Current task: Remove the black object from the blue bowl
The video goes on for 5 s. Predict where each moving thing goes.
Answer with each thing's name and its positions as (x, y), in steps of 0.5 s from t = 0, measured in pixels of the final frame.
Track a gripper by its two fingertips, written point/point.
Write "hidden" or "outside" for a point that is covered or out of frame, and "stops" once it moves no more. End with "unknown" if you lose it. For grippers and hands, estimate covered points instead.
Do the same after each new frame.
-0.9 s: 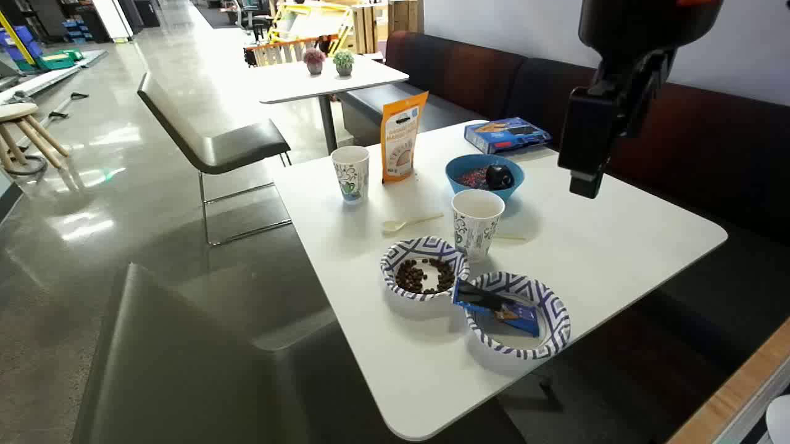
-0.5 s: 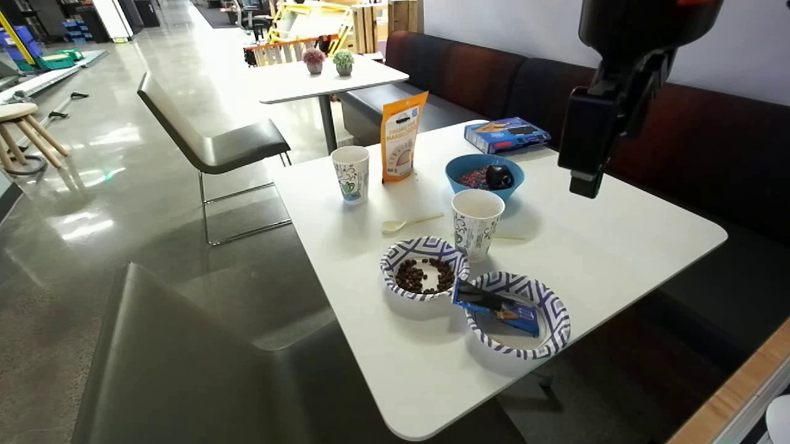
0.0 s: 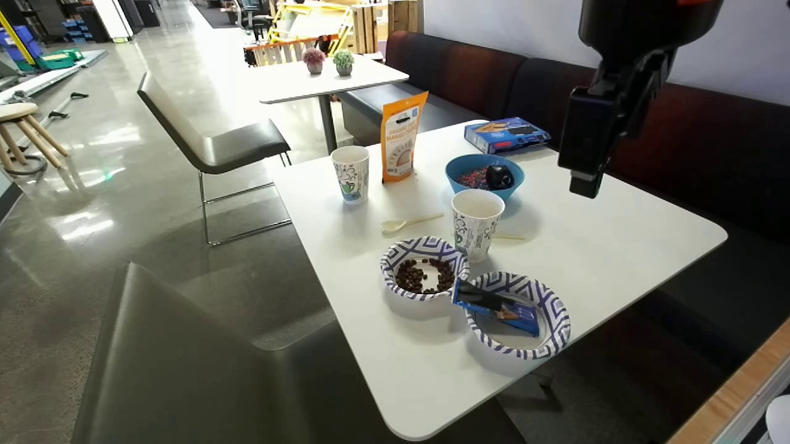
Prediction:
gripper: (622, 136)/(584, 190) (622, 131)/(584, 183) (592, 94)/(562, 128) (559, 107)/(534, 130) (545, 133)/(516, 149) (537, 135)/(506, 147) (534, 133)/(503, 145) (520, 142)/(491, 155) (511, 153)/(486, 168) (500, 170)/(479, 185) (501, 174)/(490, 182)

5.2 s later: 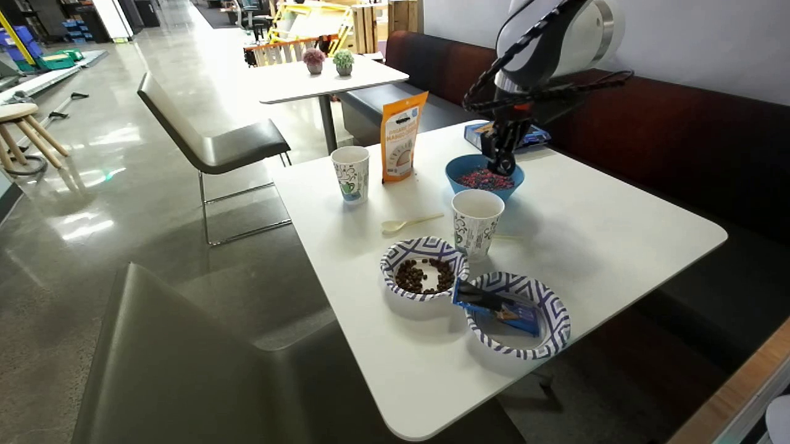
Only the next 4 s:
round black object: (502, 164) (508, 124) (481, 85) (470, 86) (469, 86) (460, 90) (453, 114) (445, 137) (443, 151)
gripper: (503, 164)/(492, 170) (511, 125)/(498, 129) (484, 81)/(472, 85) (472, 83)/(460, 86) (473, 82)/(460, 85) (460, 85)/(449, 89) (453, 113)/(446, 118) (442, 135)/(437, 142) (441, 142)/(435, 153)

